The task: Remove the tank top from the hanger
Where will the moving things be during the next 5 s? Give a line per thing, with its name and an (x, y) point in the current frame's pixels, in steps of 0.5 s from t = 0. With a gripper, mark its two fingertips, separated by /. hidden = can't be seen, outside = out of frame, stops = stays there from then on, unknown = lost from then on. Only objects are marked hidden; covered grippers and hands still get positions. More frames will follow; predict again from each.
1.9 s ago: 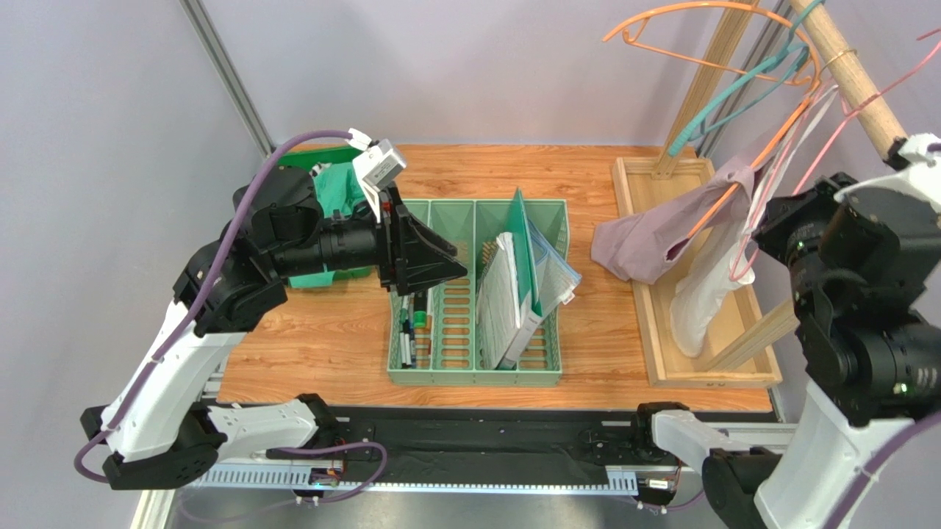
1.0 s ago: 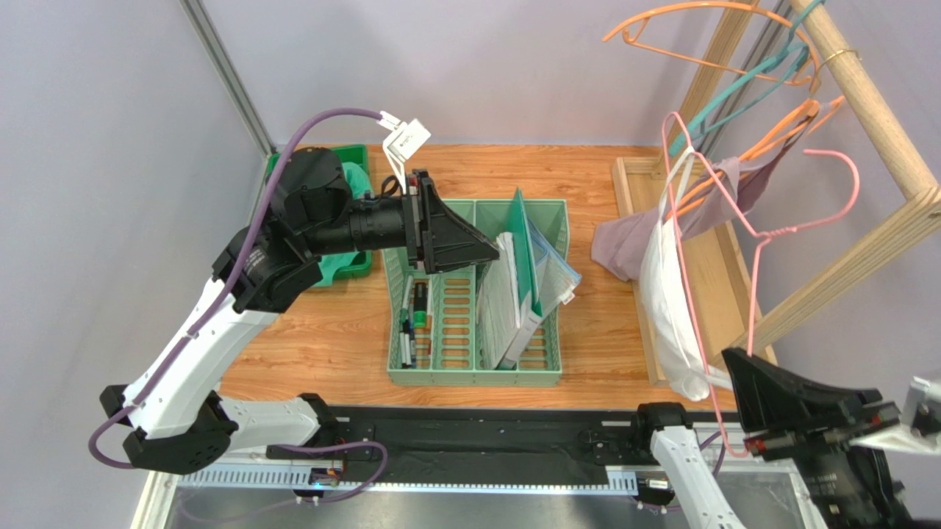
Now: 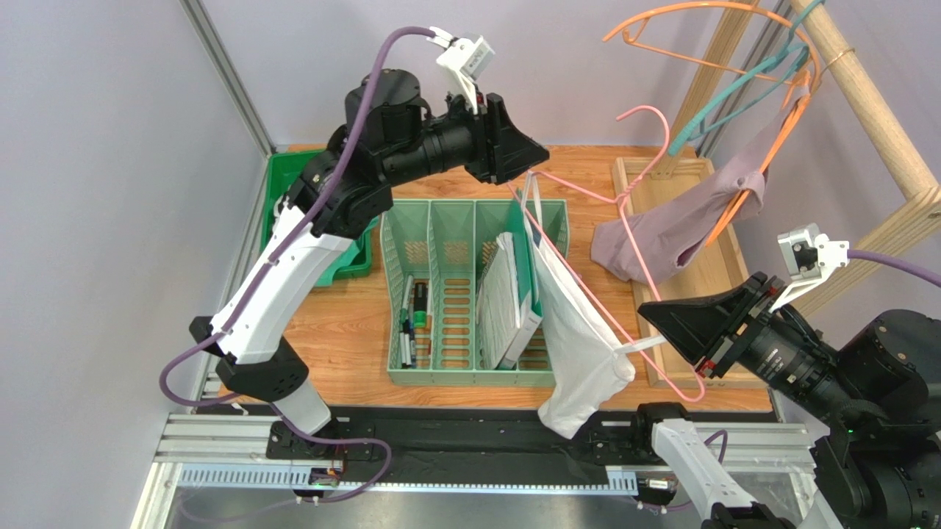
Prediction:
white tank top: (579, 341) (579, 342) (579, 342) (579, 342) (579, 342) (584, 342) (594, 340) (604, 330) (597, 310) (593, 329) (593, 341)
pink wire hanger: (615, 257) (615, 260) (615, 260) (615, 260) (617, 265) (630, 245) (655, 188) (666, 151) (655, 151) (629, 181) (625, 189)
robot's left gripper: (534, 144)/(550, 153) (509, 168)/(527, 179) (523, 188)/(535, 194) (522, 187)/(534, 193) (533, 196)/(535, 197) (494, 160)/(494, 160) (529, 176)/(529, 176) (586, 195)/(586, 195) (595, 196)/(615, 205) (618, 151)/(640, 159) (630, 165)/(653, 164)
robot's right gripper: (644, 299)/(644, 299) (644, 300)/(644, 300) (644, 300)/(644, 300) (644, 300)/(644, 300) (643, 301)/(643, 301) (651, 317)/(651, 317) (661, 283)/(661, 283) (671, 195)/(671, 195) (671, 185)/(671, 185) (638, 221)/(638, 221) (635, 228)/(635, 228)

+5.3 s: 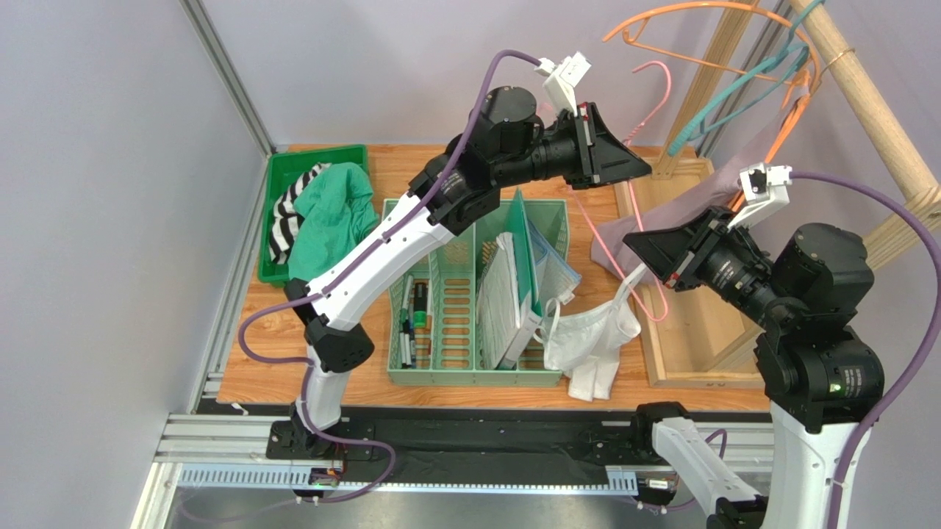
white tank top: (593, 339) (584, 344) (579, 353) (576, 355) (575, 346) (574, 319) (576, 317) (573, 314) (558, 327) (515, 324) (429, 306)
pink wire hanger: (619, 191) (610, 194) (617, 198) (621, 189) (629, 163) (660, 136) (673, 135) (677, 133) (685, 131) (677, 110) (656, 81)
robot's left gripper: (648, 168)/(650, 168) (655, 180)/(655, 180) (657, 195)/(657, 195) (654, 196)/(654, 195) (565, 153)/(572, 159) (551, 233)/(570, 280) (578, 242)/(602, 285) (602, 268)/(602, 268) (574, 276)/(574, 276) (540, 277)/(540, 277) (418, 245)/(418, 245)
robot's right gripper: (628, 233)/(628, 233) (610, 229)/(617, 231) (600, 242)/(603, 243) (593, 243)/(593, 243) (599, 201)/(599, 201) (623, 156)/(623, 156) (637, 144)/(637, 144) (639, 140)/(639, 140) (645, 172)/(645, 172) (628, 120)/(628, 120) (599, 80)/(599, 80)

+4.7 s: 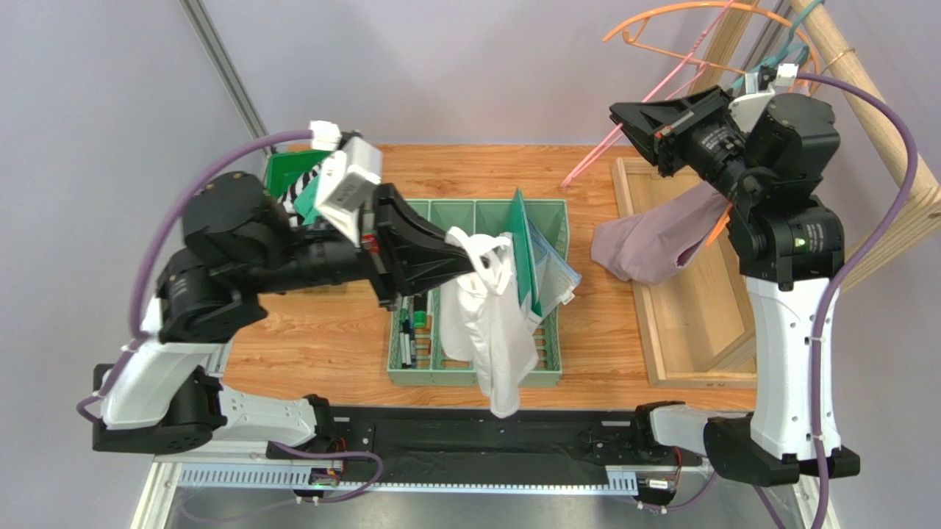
white tank top: (487, 310) (373, 303) (314, 297) (337, 300) (349, 298) (354, 297) (326, 273) (313, 241) (316, 224) (321, 216) (328, 225)
pink wire hanger: (665, 93) (647, 69) (676, 40) (692, 39) (699, 38) (695, 48) (692, 56) (689, 55) (687, 54) (686, 55) (680, 62)
teal hanger: (745, 87) (745, 87) (745, 87) (748, 88) (751, 88) (744, 80) (733, 70) (742, 77) (743, 78) (741, 76) (748, 82)
robot's left gripper: (487, 259)/(487, 259) (369, 238)/(369, 238) (301, 234)/(301, 234) (316, 232)/(316, 232) (335, 232)/(335, 232) (339, 232)/(339, 232) (299, 198)/(299, 198) (288, 156)/(288, 156) (267, 82)/(267, 82) (301, 157)/(301, 157) (285, 188)/(319, 161)
robot's right gripper: (616, 106)/(616, 106) (600, 50)/(600, 50) (633, 18)/(633, 18) (667, 13)/(667, 13) (669, 12)/(669, 12) (666, 19)/(666, 19) (660, 32)/(660, 32) (661, 30)/(661, 30) (653, 30)/(653, 30) (650, 34)/(650, 34) (644, 37)/(644, 37)

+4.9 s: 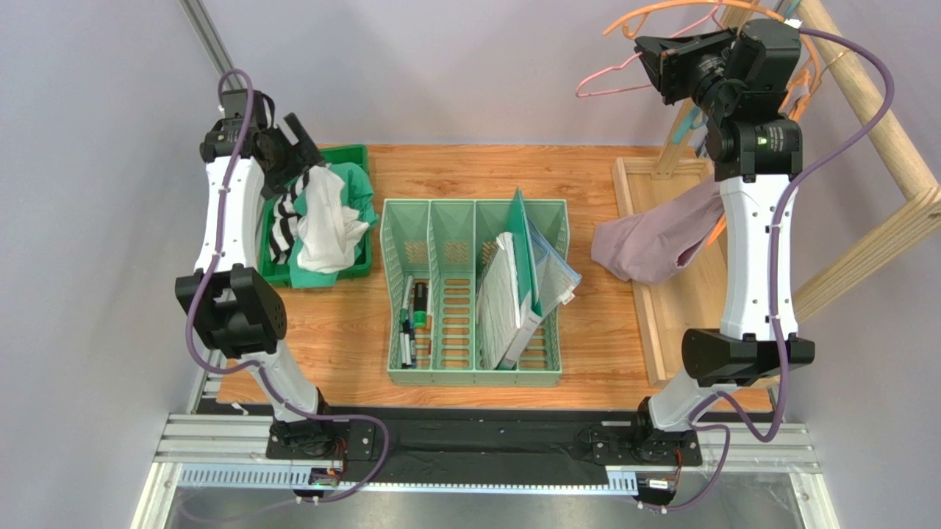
pink wire hanger: (681, 62) (678, 62) (667, 83) (660, 97) (650, 96) (634, 93) (620, 85) (639, 65) (669, 46) (703, 43) (718, 45)
teal hanger: (748, 82) (743, 79) (745, 75) (744, 73) (740, 70) (735, 68) (737, 71) (739, 74) stops
robot's left gripper: (289, 188)/(322, 163) (356, 125)/(389, 111) (538, 111)/(571, 132) (569, 132)/(570, 133) (563, 128)/(563, 128) (561, 135)/(561, 135) (519, 132)/(547, 147) (420, 182)/(450, 197) (391, 209)/(419, 221) (398, 213)/(425, 224) (416, 211)/(443, 222)
robot's right gripper: (643, 40)/(643, 40) (637, 38)/(637, 38) (607, 75)/(607, 75) (608, 81)/(608, 81) (578, 96)/(580, 113) (556, 115)/(556, 116) (533, 113)/(533, 113) (550, 66)/(550, 66) (588, 29)/(588, 29) (621, 19)/(621, 19) (636, 28)/(636, 28)

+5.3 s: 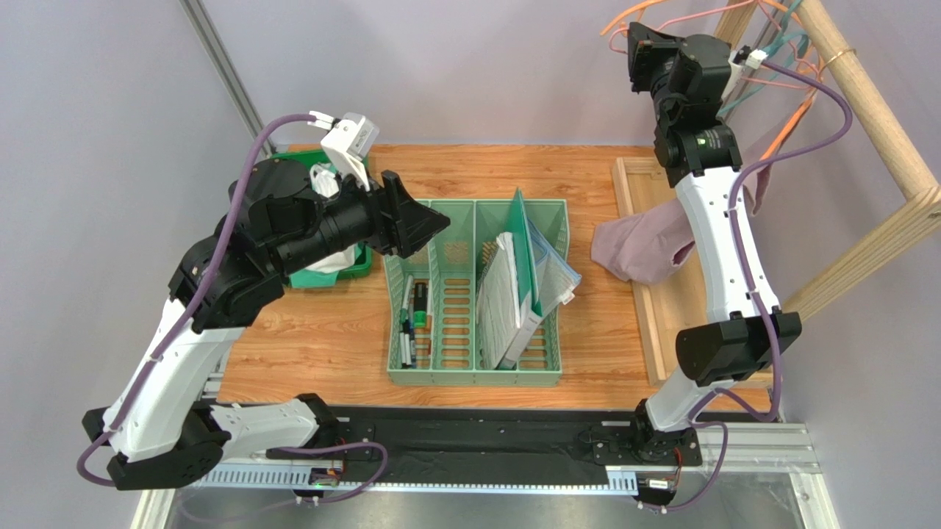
pink wire hanger: (720, 44) (715, 51) (728, 56) (728, 62) (727, 65) (733, 70) (737, 72) (740, 74) (745, 79) stops
robot's left gripper: (424, 207)/(451, 218) (425, 208)/(451, 219) (421, 210)/(447, 221) (412, 214)/(438, 226) (417, 217)/(442, 228) (414, 219)/(439, 231) (424, 231)/(447, 244) (443, 241)/(464, 260) (419, 265)/(436, 291) (407, 273)/(423, 301) (406, 275)/(422, 302)
robot's right gripper: (638, 25)/(638, 25) (629, 33)/(629, 33) (641, 32)/(641, 32) (642, 39)/(641, 40) (641, 39)/(633, 64) (643, 42)/(638, 96) (615, 100)/(635, 144) (616, 161)/(650, 189) (732, 119)/(765, 152) (735, 165)/(759, 185) (755, 148)/(777, 165)

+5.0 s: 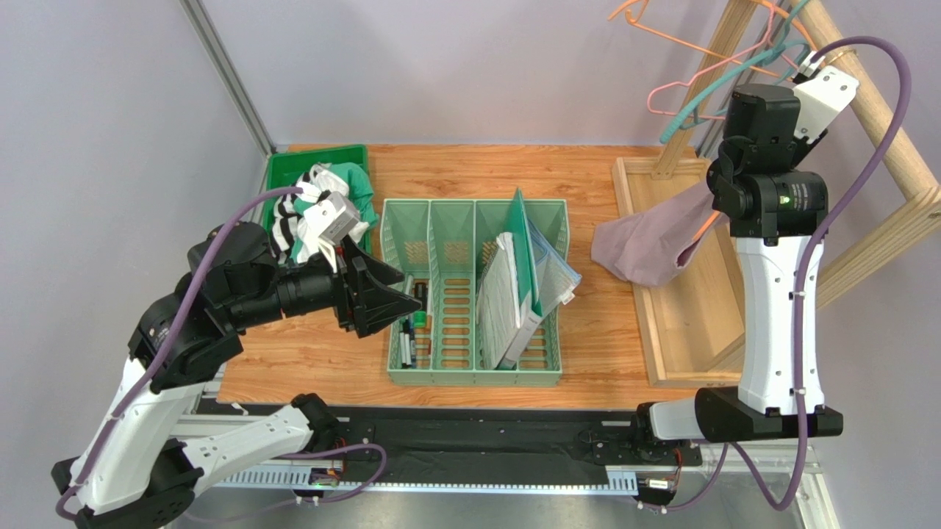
mauve tank top: (669, 231) (669, 231) (673, 246) (680, 259) (689, 266) (694, 269) (700, 265) (710, 269) (661, 303) (631, 312) (631, 317)
thick orange hanger: (763, 154) (763, 154) (771, 178) (779, 199) (784, 213) (783, 215) (782, 204) (789, 225) (694, 278) (654, 300) (662, 301)
robot's left gripper: (407, 275)/(423, 301) (407, 264)/(424, 290) (435, 264)/(452, 286) (452, 256)/(468, 277) (455, 256)/(470, 276) (458, 258)/(473, 276) (461, 263)/(475, 279) (475, 258)/(489, 271) (521, 254)/(533, 266) (600, 226)/(619, 244) (621, 236)/(630, 246)
robot's right gripper: (759, 149)/(773, 161) (765, 155)/(765, 155) (778, 167)/(778, 167) (792, 207)/(792, 207) (800, 231)/(800, 231) (771, 228)/(771, 228) (790, 206)/(790, 206) (794, 238)/(794, 238) (712, 288)/(712, 288) (677, 312)/(677, 312) (681, 317)/(681, 317)

